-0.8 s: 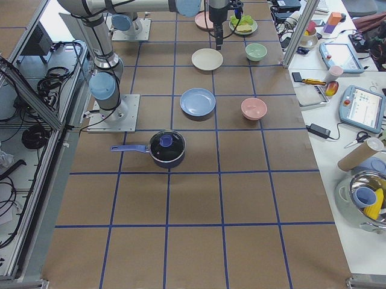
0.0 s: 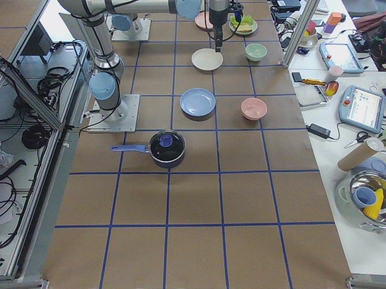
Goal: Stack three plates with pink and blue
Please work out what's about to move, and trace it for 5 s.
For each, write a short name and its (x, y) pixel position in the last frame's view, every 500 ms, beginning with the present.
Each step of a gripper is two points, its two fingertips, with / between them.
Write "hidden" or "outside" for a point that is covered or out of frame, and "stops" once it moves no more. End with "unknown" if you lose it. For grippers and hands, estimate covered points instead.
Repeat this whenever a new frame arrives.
blue plate: (198, 102) (198, 102) (198, 102) (198, 102) (198, 102) (198, 102) (198, 101) (200, 100) (205, 99) (209, 96) (213, 91)
pink plate: (210, 20) (210, 20) (210, 20) (210, 20) (211, 20) (213, 20) (217, 23) (218, 31) (212, 46) (209, 54) (207, 58)
left gripper: (218, 52)/(218, 49) (214, 67)/(214, 65) (211, 83)/(211, 80) (207, 97)/(208, 94) (204, 107)/(204, 103) (200, 116)/(201, 113) (199, 118)/(199, 115) (200, 116)/(201, 114) (205, 113)/(205, 112) (209, 109)/(209, 107) (212, 104)/(213, 102)
right gripper: outside outside outside (215, 23)/(215, 20) (215, 25)/(215, 23) (215, 27)/(215, 25) (219, 31)/(219, 29) (220, 39)/(220, 37) (213, 55)/(213, 53) (214, 54)/(214, 52) (217, 46)/(217, 44)

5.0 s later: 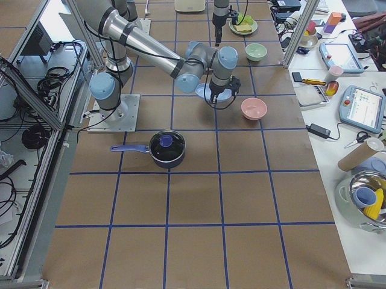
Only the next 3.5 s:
blue plate: (213, 92) (213, 77) (212, 62) (210, 58) stops
left gripper: (212, 104)/(213, 102) (210, 87)/(210, 86) (207, 70)/(207, 69) (207, 67)/(207, 65) (207, 67)/(208, 64) (212, 64)/(212, 61) (217, 60)/(217, 57) (217, 54)/(217, 51)

